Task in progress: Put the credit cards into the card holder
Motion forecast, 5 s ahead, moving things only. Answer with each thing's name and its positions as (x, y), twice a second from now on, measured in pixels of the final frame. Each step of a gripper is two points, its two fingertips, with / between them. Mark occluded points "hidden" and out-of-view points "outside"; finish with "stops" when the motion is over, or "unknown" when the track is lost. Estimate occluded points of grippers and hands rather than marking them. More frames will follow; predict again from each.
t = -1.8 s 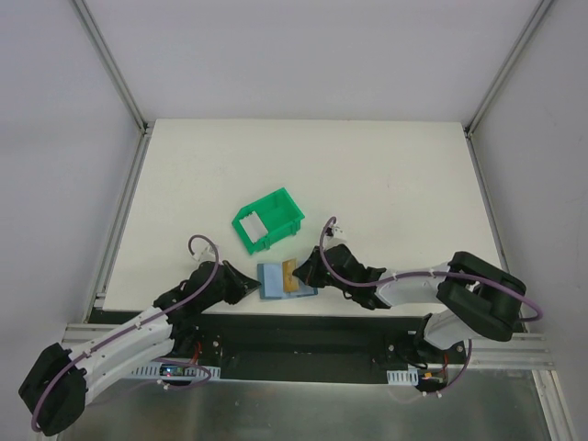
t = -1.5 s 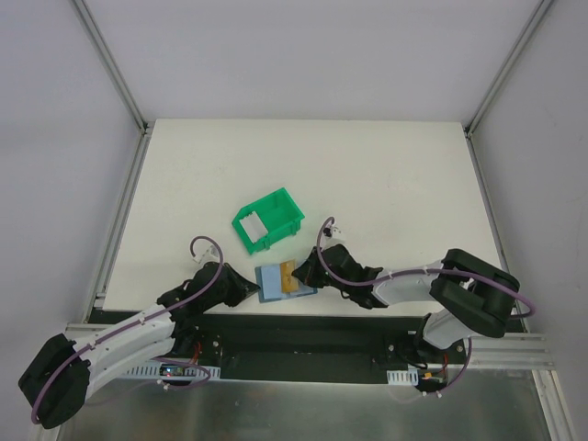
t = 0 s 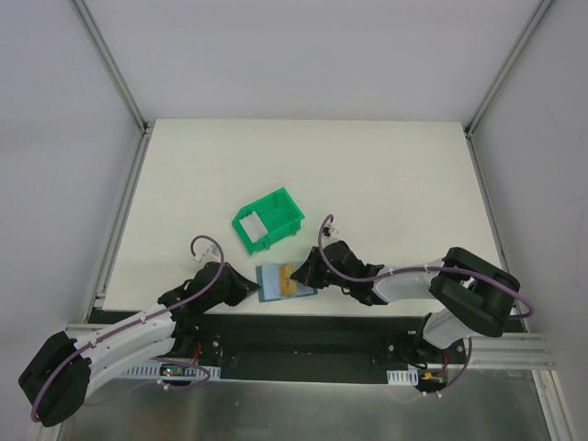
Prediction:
gold credit card: (288, 279) (286, 279) (288, 277) (285, 277) (284, 278) (283, 280) (285, 280) (284, 280) (283, 281) (278, 281) (272, 282)
robot's right gripper: (292, 277)/(292, 277) (290, 275)/(290, 275) (291, 273)/(291, 273) (289, 274)/(289, 274) (287, 275)/(287, 275) (288, 277)/(290, 278) (290, 276)/(297, 277) (284, 278)/(287, 278) (289, 277)/(293, 277) (281, 279)/(286, 279) (276, 283)/(281, 282)

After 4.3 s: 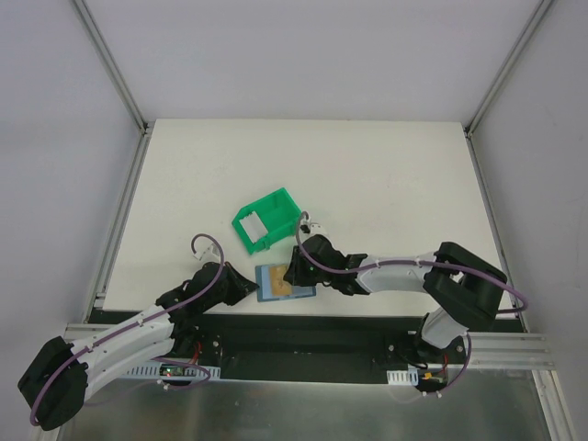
robot's right gripper: (285, 278)/(290, 278) (277, 282)/(282, 282) (277, 282)/(279, 282) (279, 281)/(279, 281) (279, 281)/(281, 281) (279, 283)/(286, 282) (300, 265)/(319, 263) (308, 277)/(326, 274) (316, 275)/(318, 275) (318, 273)/(318, 273) (312, 276)/(312, 276)

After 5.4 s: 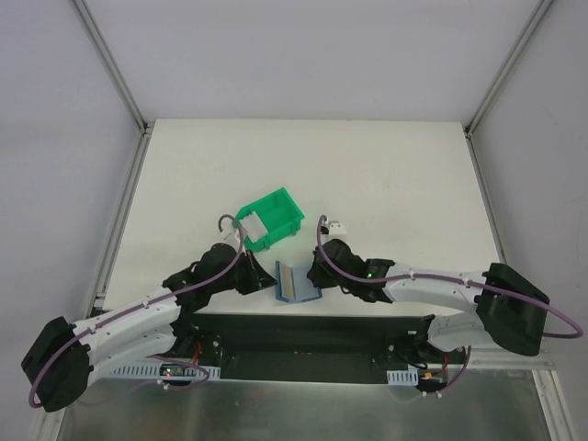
robot's left gripper: (277, 281)/(277, 281) (297, 281)/(299, 281) (299, 285)/(313, 283) (288, 274)/(312, 271) (268, 273)/(293, 272) (260, 283)/(278, 282) (278, 278)/(284, 278) (294, 279)/(294, 279) (302, 280)/(302, 280) stops
robot's right gripper: (309, 275)/(309, 275) (312, 275)/(312, 275) (319, 273)/(319, 273) (322, 273)/(322, 273) (322, 273)/(323, 273) (322, 274)/(323, 274) (322, 274)/(323, 274) (322, 273)/(323, 273) (321, 274)/(322, 274) (317, 280)/(318, 280) (311, 278)/(312, 278)

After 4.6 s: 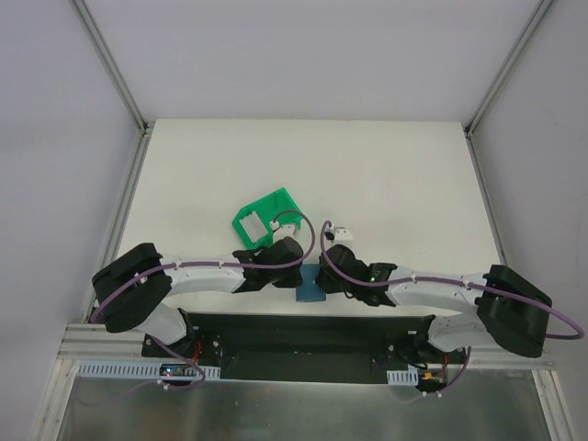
robot's left gripper: (303, 280)/(303, 280) (297, 281)/(297, 281) (293, 282)/(294, 282) (294, 282)/(295, 282) (294, 282)/(296, 283) (294, 282)/(296, 282) (294, 282)/(296, 282) (294, 282)/(297, 282) (282, 283)/(299, 284) (286, 286)/(297, 285) (297, 283)/(298, 282)
robot's right gripper: (316, 280)/(318, 280) (308, 277)/(309, 277) (304, 278)/(306, 278) (307, 268)/(315, 267) (321, 276)/(322, 276) (317, 277)/(318, 277) (312, 274)/(313, 274) (307, 277)/(308, 277) stops

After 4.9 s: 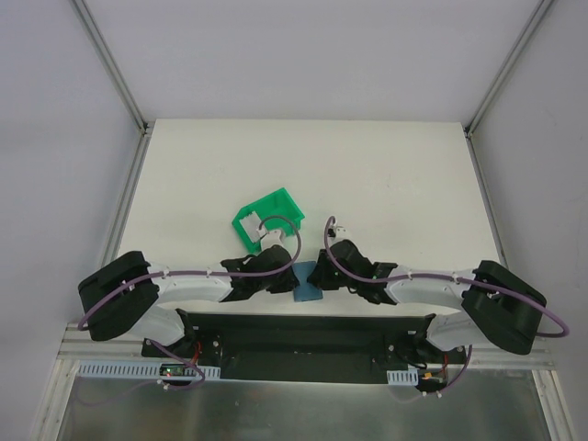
robot's right gripper: (308, 279)/(309, 279) (322, 269)/(324, 269) (326, 279)/(328, 279) (321, 279)/(323, 279) (317, 279)/(318, 279) stops

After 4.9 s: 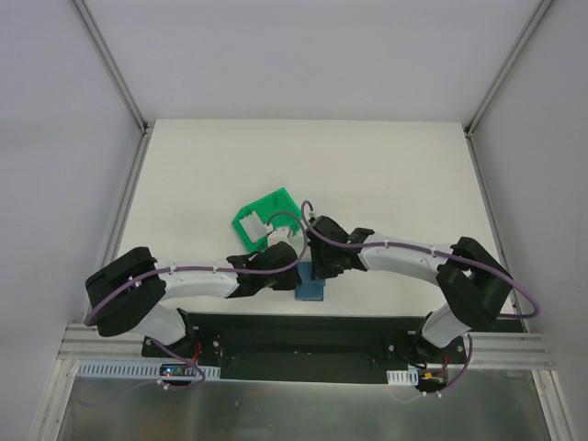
robot's right gripper: (314, 277)/(315, 277) (314, 277)/(315, 277) (313, 277)/(315, 277) (313, 279)/(315, 279) (314, 280)/(315, 279) (313, 277)/(316, 276) (314, 276)/(318, 276) (314, 276)/(320, 275) (314, 275)/(323, 274) (316, 276)/(323, 274) (321, 274)/(329, 272)

